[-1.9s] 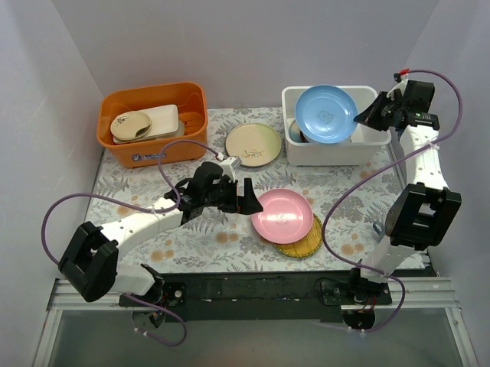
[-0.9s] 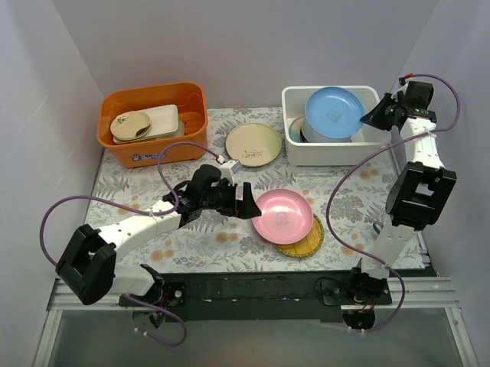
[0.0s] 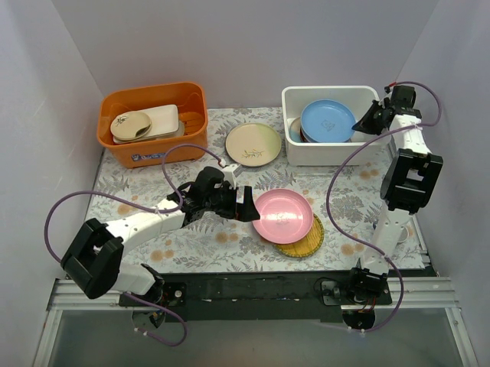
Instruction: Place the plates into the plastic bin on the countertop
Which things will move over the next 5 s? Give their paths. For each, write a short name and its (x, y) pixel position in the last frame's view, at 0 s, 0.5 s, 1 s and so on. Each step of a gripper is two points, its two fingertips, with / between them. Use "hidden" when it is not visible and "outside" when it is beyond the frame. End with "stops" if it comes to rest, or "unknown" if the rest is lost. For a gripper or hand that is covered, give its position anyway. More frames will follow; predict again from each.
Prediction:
pink plate: (283, 216) (283, 216) (283, 216) (283, 216) (283, 216) (281, 215) (281, 204) (285, 193) (287, 189) (289, 187) (290, 185)
robot's left gripper: (240, 212)/(260, 217) (239, 215)/(260, 219) (238, 217)/(259, 220) (240, 218)/(261, 220) (251, 220)/(262, 220) (256, 215)/(257, 214) (255, 200)/(257, 200) (257, 197)/(258, 196) (260, 191)/(261, 191) (262, 188)/(264, 187) (262, 185)/(267, 185)
robot's right gripper: (354, 128)/(354, 128) (354, 128)/(354, 128) (346, 126)/(357, 134) (355, 99)/(372, 108) (347, 116)/(363, 125) (319, 159)/(332, 164) (314, 164)/(326, 165) (307, 169)/(318, 170) (302, 173)/(312, 174) (308, 173)/(308, 173) (307, 173)/(308, 173)

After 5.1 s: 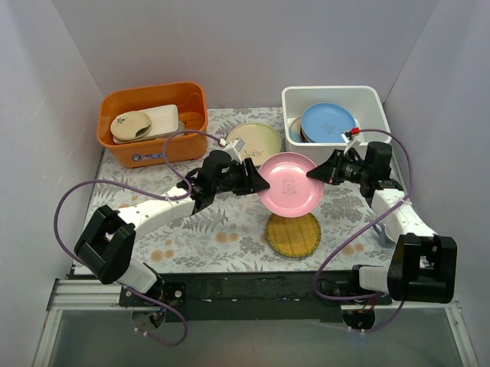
pink plate: (290, 184) (289, 184) (288, 181) (290, 167) (293, 147) (307, 119) (323, 111) (328, 110) (326, 119) (332, 125) (335, 121)
robot's left gripper: (261, 186)/(269, 185) (256, 188)/(275, 185) (249, 193)/(269, 191) (245, 192)/(266, 192) (238, 192)/(260, 192) (238, 195)/(259, 195) (237, 198)/(258, 198) (236, 202)/(257, 202) (235, 203)/(257, 203) (237, 210)/(258, 210) (243, 216)/(263, 216)
robot's right gripper: (307, 173)/(308, 173) (306, 172)/(307, 172) (307, 170)/(307, 171) (308, 161)/(309, 161) (312, 138)/(313, 139) (327, 112)/(327, 112) (347, 110)/(348, 111) (350, 109)/(350, 109) (347, 117)/(348, 119) (345, 114)/(359, 126) (348, 104)/(364, 115)

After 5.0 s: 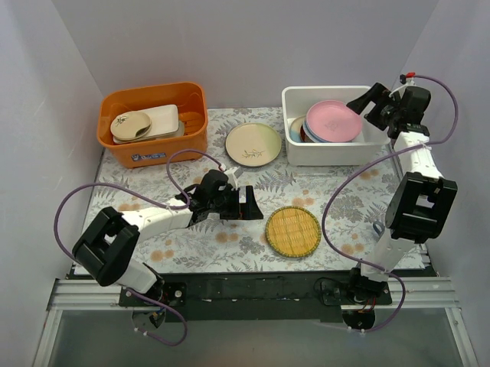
yellow woven plate: (293, 232) (293, 232) (294, 232) (294, 233) (294, 232) (293, 222) (287, 202) (288, 196) (289, 194) (287, 195) (285, 196)
robot's left gripper: (243, 216)/(263, 216) (253, 221)/(270, 220) (262, 229)/(273, 226) (273, 235)/(273, 234) (273, 234)/(274, 233) (272, 225)/(273, 225) (266, 206)/(267, 206) (266, 201)/(267, 201) stops
robot's right gripper: (348, 104)/(364, 115) (335, 120)/(350, 128) (331, 133)/(346, 138) (329, 145)/(344, 150) (326, 152)/(342, 156) (324, 157)/(339, 160) (311, 169)/(325, 170) (302, 174)/(315, 174) (297, 179)/(304, 178) (296, 180)/(296, 180) (295, 181)/(295, 181)

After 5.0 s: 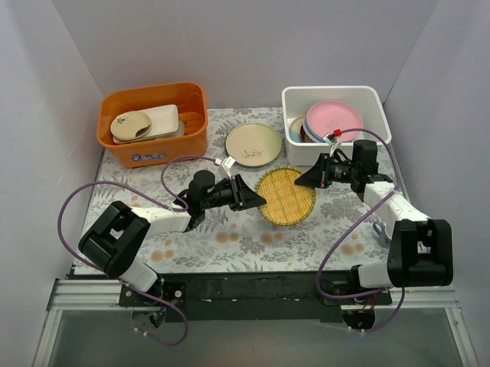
yellow woven plate: (285, 196) (285, 196) (285, 195) (284, 177) (284, 159) (296, 137) (307, 123) (316, 109) (323, 111) (326, 120) (333, 125)
robot's left gripper: (264, 202)/(266, 201) (261, 204)/(271, 199) (260, 205)/(271, 200) (247, 206)/(264, 202) (244, 208)/(262, 204) (245, 210)/(262, 206) (245, 213)/(262, 210) (245, 213)/(262, 210) (244, 215)/(261, 212) stops
robot's right gripper: (295, 181)/(295, 181) (295, 181)/(295, 181) (295, 180)/(295, 180) (295, 169)/(295, 169) (295, 145)/(295, 145) (310, 126)/(310, 126) (319, 116)/(319, 116) (330, 101)/(330, 101) (338, 105)/(338, 105) (341, 114)/(342, 115) (346, 110)/(358, 122)

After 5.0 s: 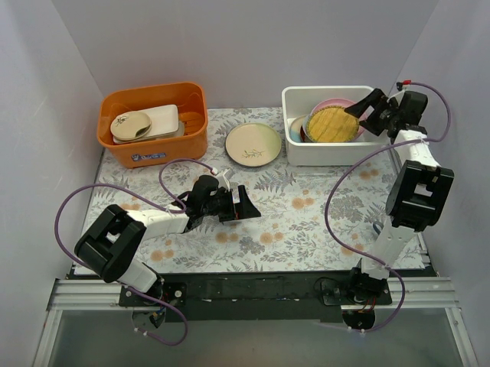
cream and green plate: (253, 144) (253, 144) (253, 144) (253, 144) (253, 144) (253, 144) (253, 144) (254, 145) (254, 148) (252, 153) (254, 161)
robot's left gripper: (243, 216)/(260, 214) (236, 211)/(256, 206) (233, 198)/(250, 186) (241, 192)/(253, 177) (245, 182)/(252, 168) (248, 172)/(252, 164) (250, 168)/(252, 163) (251, 166)/(253, 163) (250, 168)/(252, 165) (248, 175)/(249, 172) (245, 175)/(246, 172)
robot's right gripper: (346, 110)/(358, 121) (349, 103)/(362, 113) (335, 120)/(350, 128) (319, 150)/(334, 155) (316, 159)/(330, 161) (315, 160)/(329, 162) stops

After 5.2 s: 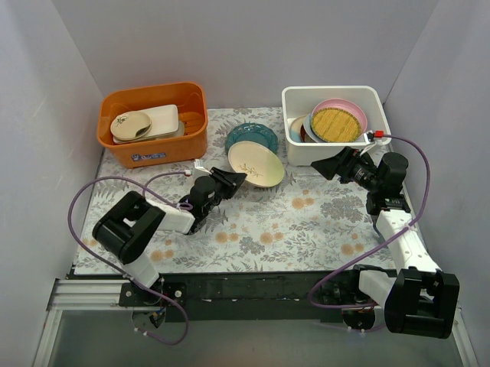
cream and green plate: (256, 164) (252, 172) (250, 177) (256, 180) (270, 180) (282, 181) (284, 180) (282, 180) (281, 180) (279, 183) (277, 190)
robot's left gripper: (243, 176)/(245, 173) (238, 180)/(240, 178) (232, 180)/(234, 178) (237, 186)/(239, 184) (250, 181)/(252, 180) (257, 179)/(259, 179) (259, 176)/(260, 176) (253, 173)/(253, 172) (252, 173)/(253, 172) (252, 177)/(256, 173) (251, 178)/(259, 172)
robot's right gripper: (313, 162)/(326, 163) (312, 163)/(325, 163) (312, 164)/(324, 164) (310, 165)/(321, 164) (307, 168)/(317, 168) (302, 172)/(311, 172) (299, 174)/(305, 173) (302, 169)/(302, 169) (301, 169)/(302, 169) (298, 174)/(298, 173) (297, 177)/(297, 176)

